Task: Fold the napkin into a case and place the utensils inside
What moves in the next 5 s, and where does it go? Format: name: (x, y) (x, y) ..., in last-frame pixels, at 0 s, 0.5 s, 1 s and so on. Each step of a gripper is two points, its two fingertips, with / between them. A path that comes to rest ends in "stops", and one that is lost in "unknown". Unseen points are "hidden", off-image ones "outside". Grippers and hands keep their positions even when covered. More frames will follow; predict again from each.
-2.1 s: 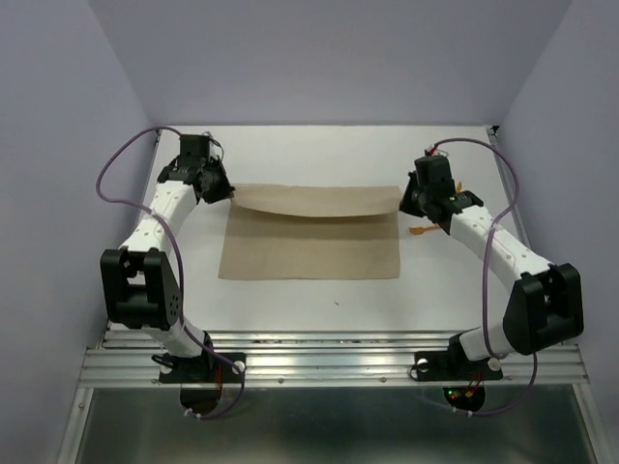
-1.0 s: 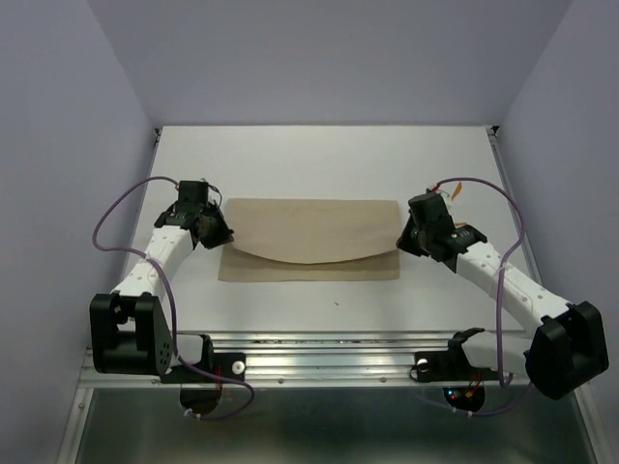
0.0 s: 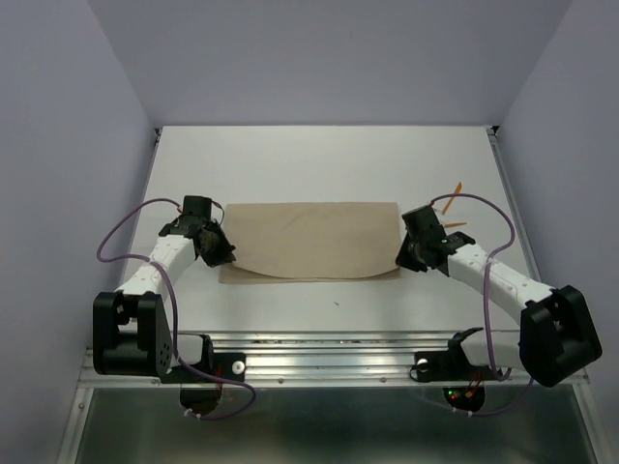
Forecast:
robot's left gripper: (233, 258)/(233, 258) (232, 252)/(232, 252) (233, 257)/(233, 257) (233, 261)/(233, 261) (231, 256)/(231, 256) (231, 259)/(231, 259) (232, 264)/(232, 264) (219, 273)/(239, 259) (216, 260)/(230, 251) (222, 273)/(230, 267) (229, 267)/(229, 267)
robot's right gripper: (399, 262)/(399, 262) (403, 257)/(403, 257) (402, 262)/(402, 262) (402, 267)/(402, 267) (404, 263)/(404, 263) (403, 265)/(403, 265) (402, 274)/(402, 274) (396, 272)/(414, 280) (401, 263)/(411, 266) (392, 268)/(397, 270) (387, 255)/(391, 256)

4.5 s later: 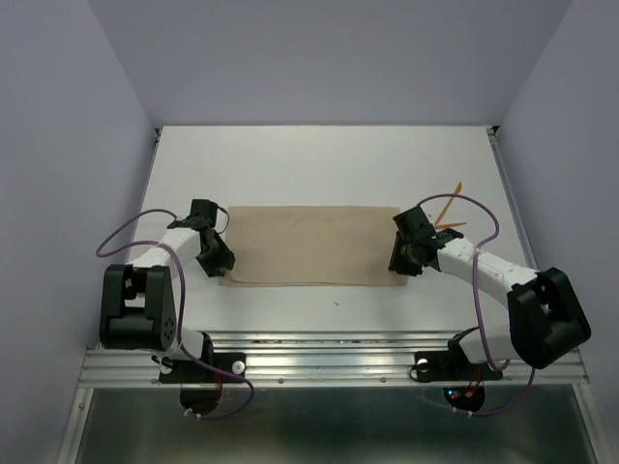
beige cloth napkin: (314, 246) (311, 235) (309, 229) stops
robot's left gripper: (222, 273)/(230, 267) (229, 267)/(229, 267) (228, 259)/(230, 258) (229, 263)/(229, 263) (229, 261)/(229, 261) (230, 261)/(230, 261) (230, 261)/(230, 261) (231, 261)/(231, 261) (229, 245)/(229, 245) (228, 263)/(228, 263) (228, 256)/(228, 256)
robot's right gripper: (391, 268)/(397, 270) (387, 255)/(391, 256) (384, 233)/(391, 235) (386, 231)/(393, 233) (398, 243)/(407, 246) (398, 242)/(403, 244) (401, 240)/(402, 240) (401, 236)/(401, 236) (395, 215)/(395, 215) (397, 236)/(397, 236) (396, 223)/(396, 223)

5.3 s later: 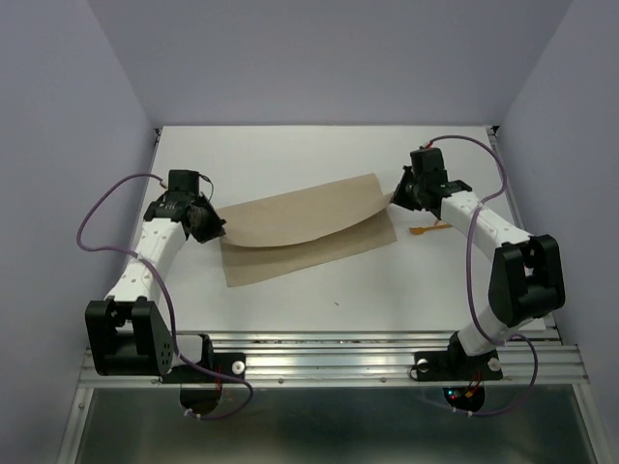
robot's left gripper: (223, 232)/(223, 232) (231, 270)/(231, 270) (231, 269)/(231, 269) (230, 264)/(230, 264) (231, 257)/(231, 257) (233, 253)/(233, 253) (235, 243)/(235, 243) (237, 276)/(237, 276) (221, 245)/(237, 236) (236, 241)/(244, 235) (243, 225)/(252, 219)
robot's right gripper: (394, 200)/(394, 200) (395, 230)/(395, 230) (395, 230)/(395, 230) (395, 227)/(403, 230) (370, 214)/(376, 215) (366, 221)/(371, 223) (365, 220)/(371, 222) (366, 220)/(372, 221) (367, 220)/(373, 222) (369, 225)/(371, 226) (375, 257)/(377, 258)

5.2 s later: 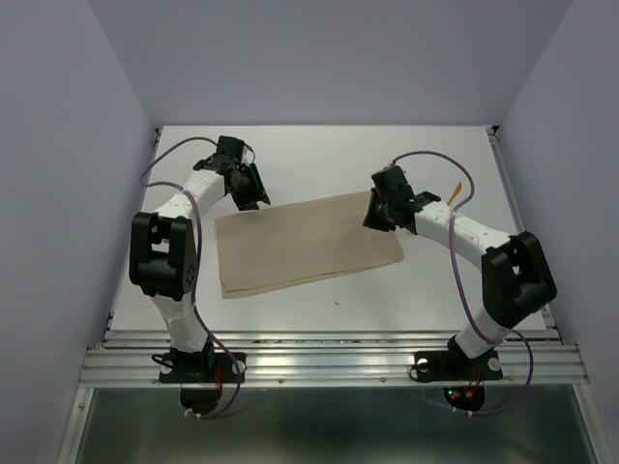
robot's left gripper: (259, 206)/(269, 202) (287, 203)/(294, 198) (291, 206)/(298, 201) (289, 206)/(296, 202) (278, 208)/(287, 205) (248, 216)/(256, 212) (221, 222)/(229, 216) (216, 213)/(225, 208) (234, 260)/(243, 255) (239, 275)/(247, 269) (226, 247)/(234, 241)
robot's right gripper: (366, 224)/(369, 225) (315, 199)/(318, 199) (302, 205)/(305, 205) (335, 200)/(337, 201) (370, 194)/(372, 195) (377, 203)/(379, 204) (383, 206)/(384, 207) (389, 208)/(392, 210) (377, 232)/(381, 233) (391, 263)/(394, 265) (384, 248)/(387, 249)

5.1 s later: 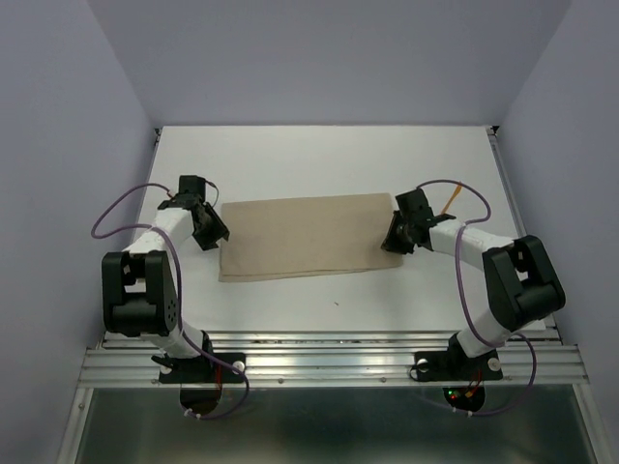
beige cloth napkin: (310, 237) (310, 237) (310, 235) (308, 224) (307, 216) stops
robot's left gripper: (217, 245)/(226, 239) (217, 267)/(226, 260) (223, 262)/(223, 262) (219, 239)/(225, 235) (218, 248)/(224, 244) (221, 248)/(224, 246) (222, 246)/(222, 246) (223, 243)/(223, 243) (217, 249)/(227, 243) (212, 214)/(225, 206) (219, 226)/(227, 222)
robot's right gripper: (384, 246)/(387, 247) (387, 252)/(391, 253) (386, 248)/(389, 250) (378, 229)/(381, 230) (384, 234)/(388, 235) (385, 237)/(389, 239) stops

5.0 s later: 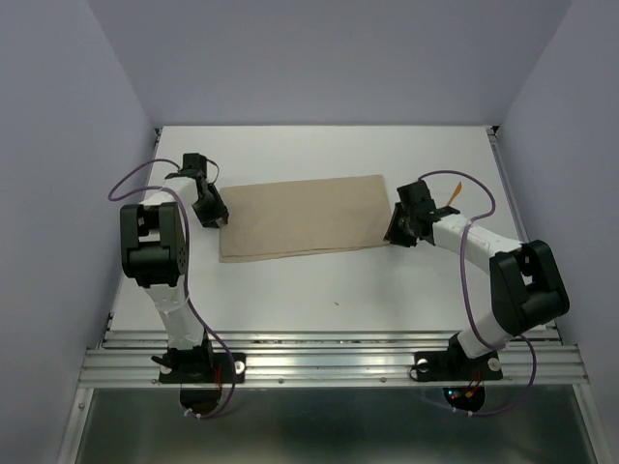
beige cloth napkin: (306, 218) (309, 218) (310, 218) (310, 216) (301, 220) (297, 221) (313, 221) (317, 221) (319, 223) stops
robot's left gripper: (219, 226)/(227, 222) (229, 223)/(229, 223) (230, 223)/(230, 223) (229, 211)/(229, 211) (227, 204)/(227, 204) (234, 197)/(234, 197) (282, 189)/(282, 189) (321, 195)/(321, 195) (340, 206)/(340, 206) (347, 208)/(347, 208) (353, 214)/(353, 214)
robot's right gripper: (386, 238)/(391, 240) (395, 217)/(402, 220) (391, 209)/(398, 211) (388, 214)/(388, 214) (376, 222)/(376, 222) (365, 226)/(365, 226) (363, 227)/(363, 227) (359, 227)/(359, 227) stops

